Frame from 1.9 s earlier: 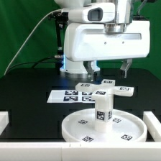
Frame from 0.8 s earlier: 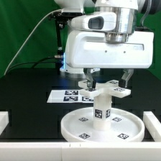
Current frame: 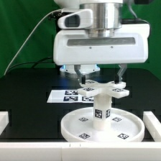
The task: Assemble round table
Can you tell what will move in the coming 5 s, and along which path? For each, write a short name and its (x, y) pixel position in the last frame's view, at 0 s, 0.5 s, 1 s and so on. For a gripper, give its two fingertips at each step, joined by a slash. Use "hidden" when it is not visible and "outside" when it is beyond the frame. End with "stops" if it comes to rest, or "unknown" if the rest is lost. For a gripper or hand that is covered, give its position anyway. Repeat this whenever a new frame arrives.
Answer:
gripper: (85, 85)/(114, 84) (87, 88)/(115, 87) (86, 90)/(115, 90) (91, 90)/(110, 90) (94, 89)/(110, 92) (100, 89)/(106, 94) (98, 84)/(111, 90) (93, 82)/(119, 84) (90, 83)/(119, 82) (93, 86)/(120, 83) (88, 91)/(116, 89)

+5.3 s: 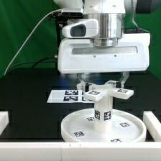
white cross-shaped table base: (104, 90) (103, 91) (105, 91) (107, 91) (108, 91) stops
white cylindrical table leg: (103, 111) (102, 111) (104, 111) (106, 111) (107, 111) stops
white round tabletop: (104, 129) (102, 128) (105, 129) (106, 129) stops
gripper: (88, 92)/(116, 91) (92, 92)/(112, 92) (96, 91)/(114, 93) (101, 89)/(112, 94) (106, 89)/(108, 95) (107, 84)/(112, 91) (104, 80)/(122, 83) (101, 82)/(127, 82) (96, 85)/(125, 83) (93, 88)/(122, 88) (93, 88)/(122, 89)

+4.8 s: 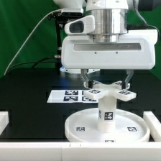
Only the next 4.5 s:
gripper: (93, 89)/(122, 89) (92, 89)/(121, 89) (95, 89)/(124, 89) (94, 91)/(121, 91) (98, 91)/(117, 92) (100, 90)/(116, 93) (104, 90)/(113, 94) (108, 90)/(108, 94) (111, 89)/(107, 94) (116, 69)/(113, 72)

